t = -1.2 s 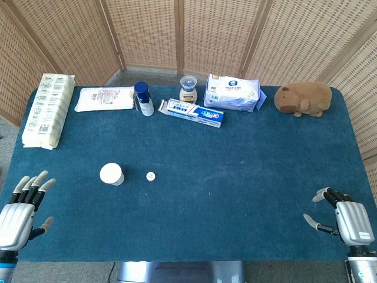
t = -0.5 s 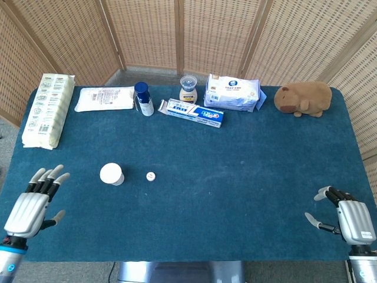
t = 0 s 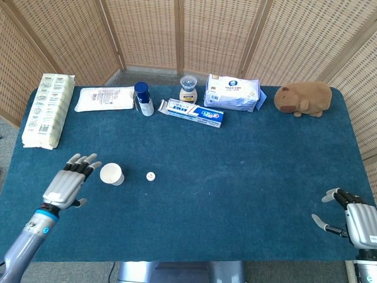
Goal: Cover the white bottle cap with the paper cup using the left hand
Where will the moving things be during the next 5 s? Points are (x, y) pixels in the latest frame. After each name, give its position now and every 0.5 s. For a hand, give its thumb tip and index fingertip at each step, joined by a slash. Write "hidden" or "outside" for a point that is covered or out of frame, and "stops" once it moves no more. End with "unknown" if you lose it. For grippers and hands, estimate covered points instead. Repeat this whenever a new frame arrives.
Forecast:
white paper cup: (112, 175) (112, 175) (112, 175) (113, 175) (119, 173) (122, 172) (119, 173) (114, 176) (114, 176) (113, 177) (112, 178)
left hand: (85, 200)/(101, 163) (110, 190)/(125, 162) (111, 186)/(124, 164) (112, 185)/(122, 166) (116, 181)/(123, 165) (118, 179)/(123, 160) (115, 180)/(121, 156) (109, 181)/(118, 154) (112, 186)/(124, 162) (116, 188)/(127, 168) (115, 188)/(124, 172)
right hand: (312, 215)/(322, 200) (316, 215)/(327, 201) (319, 215)/(330, 201) (318, 215)/(329, 201) (317, 215)/(328, 201) (316, 215)/(326, 200) (317, 215)/(327, 201) (318, 216)/(329, 202) (323, 217)/(334, 203) stops

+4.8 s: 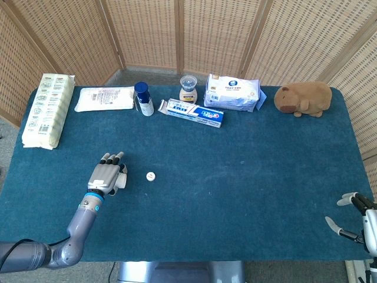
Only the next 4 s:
white paper cup: (113, 179) (116, 175) (128, 169) (144, 168) (153, 168) (157, 170) (157, 173) (145, 177) (146, 177)
left hand: (116, 188)/(125, 172) (118, 184)/(127, 167) (131, 177)/(136, 157) (147, 173)/(150, 153) (156, 173)/(159, 154) (160, 174)/(162, 156) (160, 177)/(163, 159) (148, 179)/(150, 151) (127, 178)/(132, 146)

